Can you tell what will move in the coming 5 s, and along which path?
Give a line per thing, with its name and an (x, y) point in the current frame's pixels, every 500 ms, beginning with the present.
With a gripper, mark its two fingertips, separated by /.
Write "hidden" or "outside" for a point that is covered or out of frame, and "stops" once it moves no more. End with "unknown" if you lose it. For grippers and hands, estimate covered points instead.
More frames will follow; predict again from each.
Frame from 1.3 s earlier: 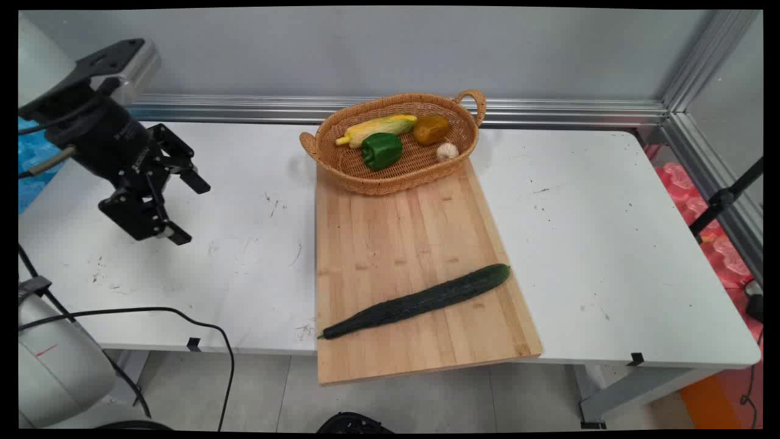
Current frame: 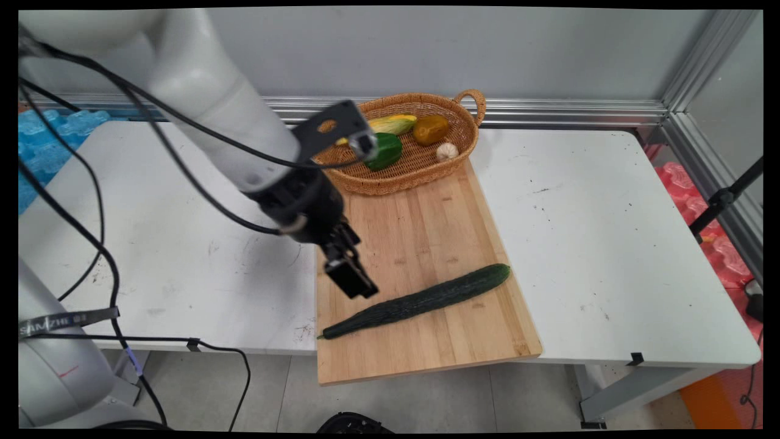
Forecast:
long green cucumber: (422, 300) (422, 300) (422, 300) (422, 300) (425, 295) (428, 259) (429, 218) (424, 154) (431, 114) (433, 127) (435, 140)
robot gripper: (357, 254)/(367, 294) (395, 272)/(404, 311) (404, 288)/(417, 327) (405, 295)/(419, 335) (408, 295)/(415, 321) (408, 259)/(415, 282) (407, 219)/(413, 240) (402, 157)/(409, 176) (409, 119)/(417, 136) (413, 129)/(421, 146) (417, 140)/(424, 156)

